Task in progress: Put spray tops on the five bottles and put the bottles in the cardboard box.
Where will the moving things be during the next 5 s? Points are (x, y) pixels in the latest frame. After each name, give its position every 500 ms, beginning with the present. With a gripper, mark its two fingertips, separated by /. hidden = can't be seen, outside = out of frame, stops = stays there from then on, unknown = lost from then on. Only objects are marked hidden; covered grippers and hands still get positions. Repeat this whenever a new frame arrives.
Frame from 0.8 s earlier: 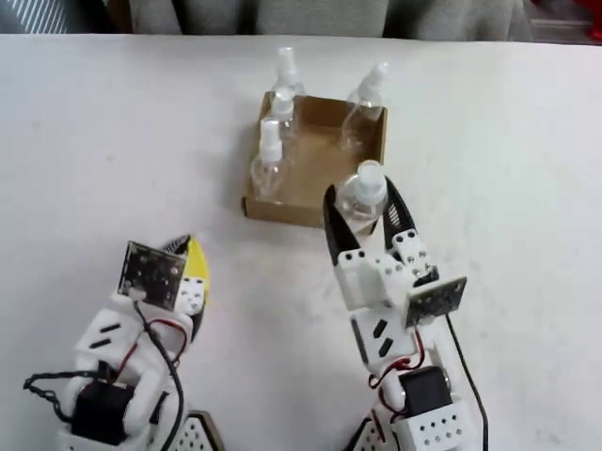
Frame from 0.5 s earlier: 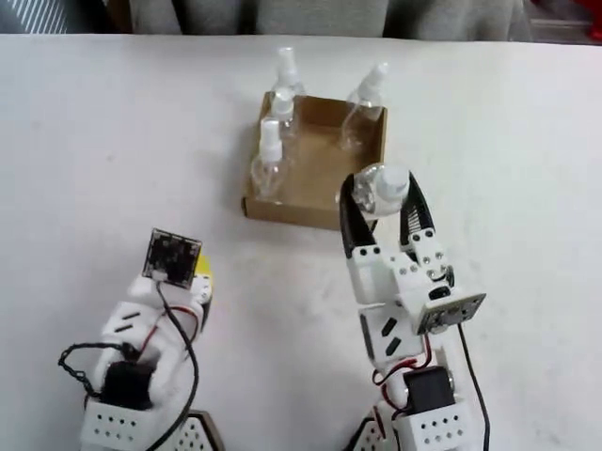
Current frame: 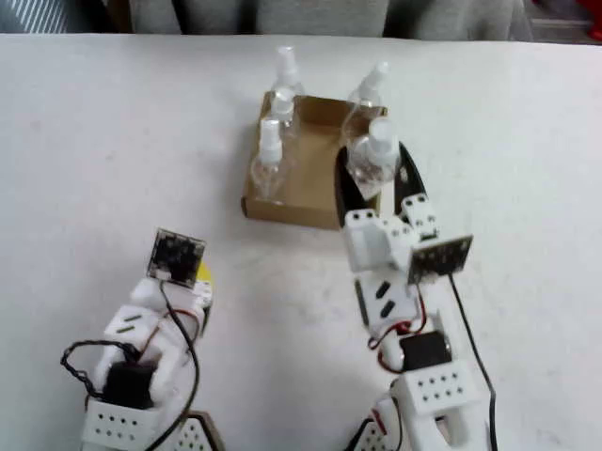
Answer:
clear spray bottle: (373, 159) (362, 133) (350, 144) (350, 148) (350, 147) (349, 147) (345, 145) (352, 149) stops
left gripper: (191, 260)/(198, 261) (189, 272)/(197, 273) stops
right gripper: (343, 146)/(399, 141) (335, 122)/(384, 116) (327, 131)/(370, 130) (329, 134)/(371, 133) (328, 136)/(370, 136) (328, 138)/(369, 138) (322, 137)/(364, 138) (327, 142)/(377, 143) (325, 143)/(388, 140) (329, 129)/(397, 124) (342, 143)/(415, 138)

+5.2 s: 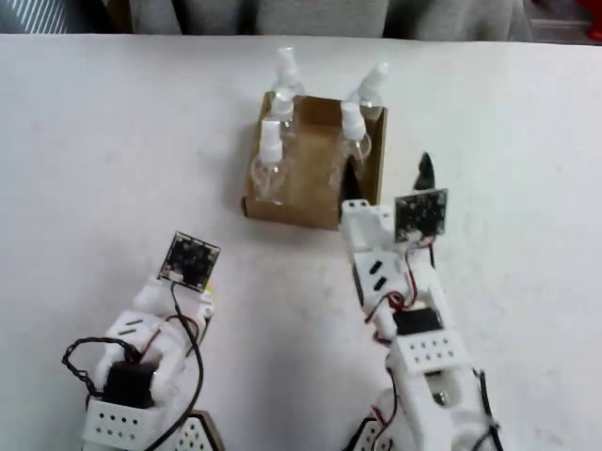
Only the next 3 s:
left gripper: (192, 274)/(199, 276) (192, 274)/(199, 276) (190, 284)/(198, 286) (186, 300)/(193, 301) (183, 309)/(191, 311) stops
right gripper: (350, 157)/(425, 152) (410, 192)/(425, 193) (399, 260)/(408, 262) (396, 289)/(405, 291) (394, 307)/(404, 309) stops

